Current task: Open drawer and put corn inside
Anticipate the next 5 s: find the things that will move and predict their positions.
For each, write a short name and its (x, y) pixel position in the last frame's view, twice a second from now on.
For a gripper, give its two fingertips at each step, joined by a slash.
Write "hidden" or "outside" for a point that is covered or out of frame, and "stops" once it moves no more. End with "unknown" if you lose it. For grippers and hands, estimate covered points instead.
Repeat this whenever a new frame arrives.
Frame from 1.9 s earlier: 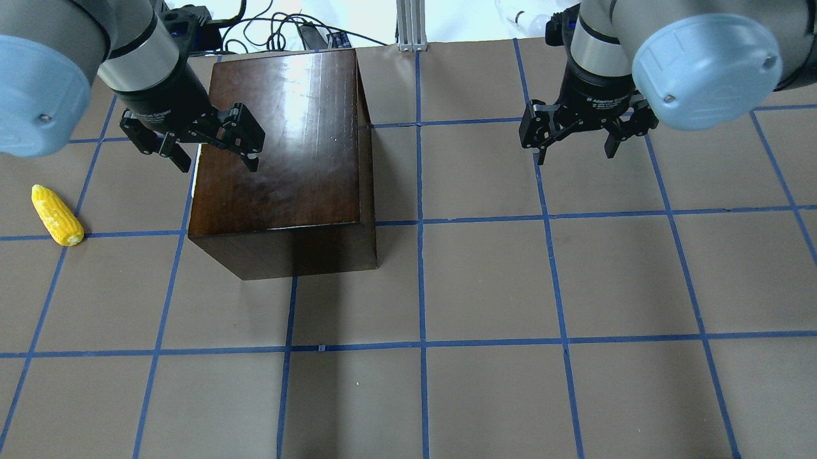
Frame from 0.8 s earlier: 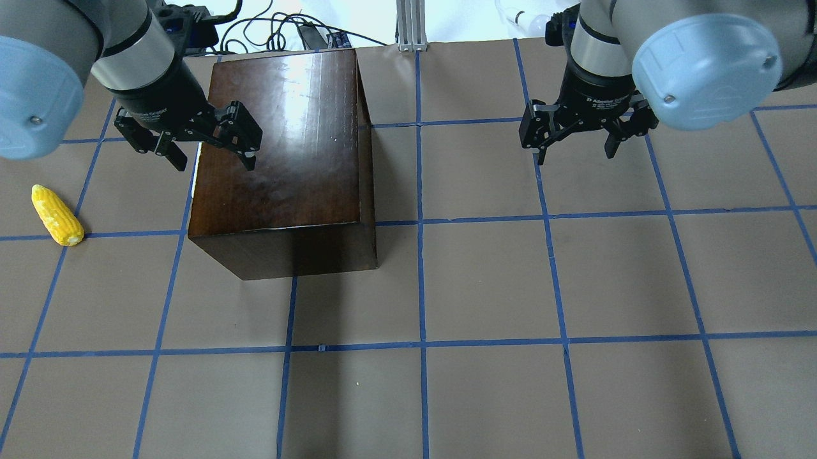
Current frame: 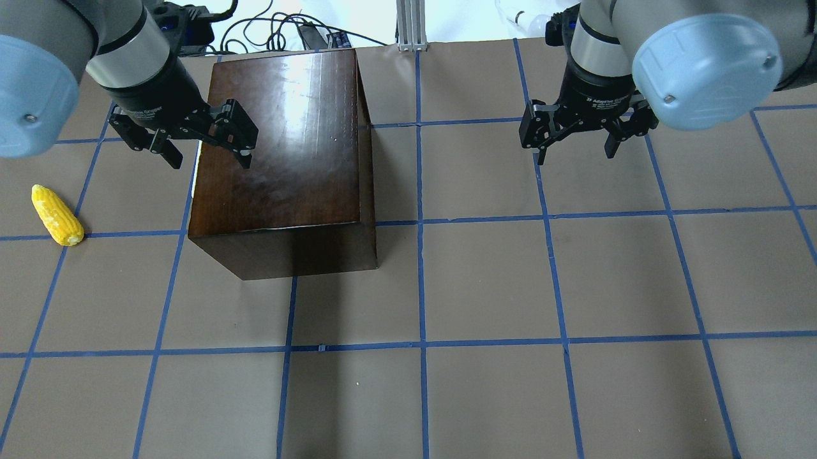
robot's left gripper: (184, 164)/(247, 163) (178, 156)/(240, 154) (134, 136)/(198, 128) (85, 134)/(139, 125) (96, 141)/(135, 135) (134, 147)/(164, 139) (157, 155)/(183, 146) (174, 158)/(197, 148) (187, 164)/(209, 152) (192, 172)/(214, 159) (191, 174)/(215, 161)

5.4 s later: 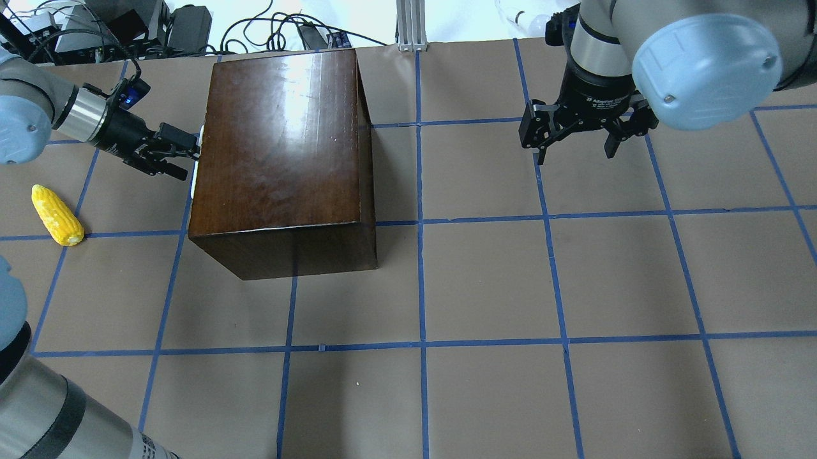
wooden drawer with white handle: (273, 163) (269, 163) (265, 163) (256, 164) (238, 167) (223, 170) (211, 173) (204, 175) (199, 176) stops
robot's left gripper: (190, 175)/(214, 162) (180, 179)/(206, 168) (174, 178)/(201, 167) (159, 177)/(187, 169) (141, 176)/(170, 169) (128, 176)/(157, 172) (111, 181)/(140, 180) (98, 182)/(126, 183) (72, 181)/(103, 182) (11, 172)/(50, 168) outside/(33, 169)

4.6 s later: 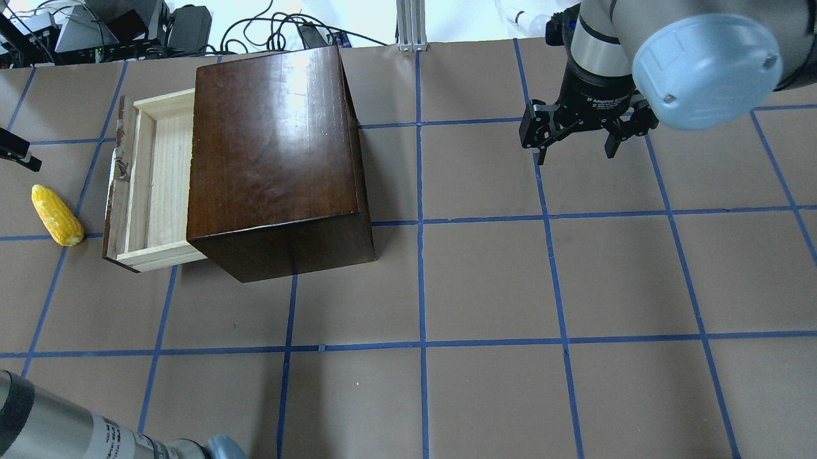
yellow corn cob: (57, 215) (57, 215) (57, 215) (57, 215) (57, 215) (54, 217) (46, 216) (29, 209) hidden hidden hidden
robot's left gripper: (0, 173)/(41, 167) outside/(36, 171) (11, 206)/(55, 184) (25, 221)/(67, 199) (34, 228)/(74, 207) (46, 229)/(73, 214) (34, 221)/(54, 212) outside/(8, 187) outside (40, 127)/(55, 126) (109, 148)/(122, 146)

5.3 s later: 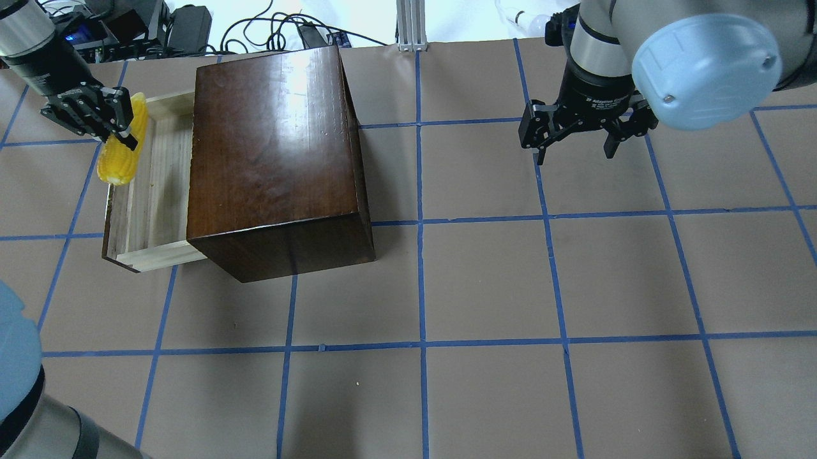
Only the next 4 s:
yellow corn cob: (123, 140) (154, 145) (169, 154) (177, 161) stops
robot's left gripper: (133, 150)/(146, 148) (154, 155)/(166, 153) (165, 158)/(180, 155) (142, 150)/(184, 140) (121, 117)/(168, 110) (161, 100)/(215, 102) (204, 135)/(261, 136) (202, 155)/(261, 157) (193, 156)/(253, 158)

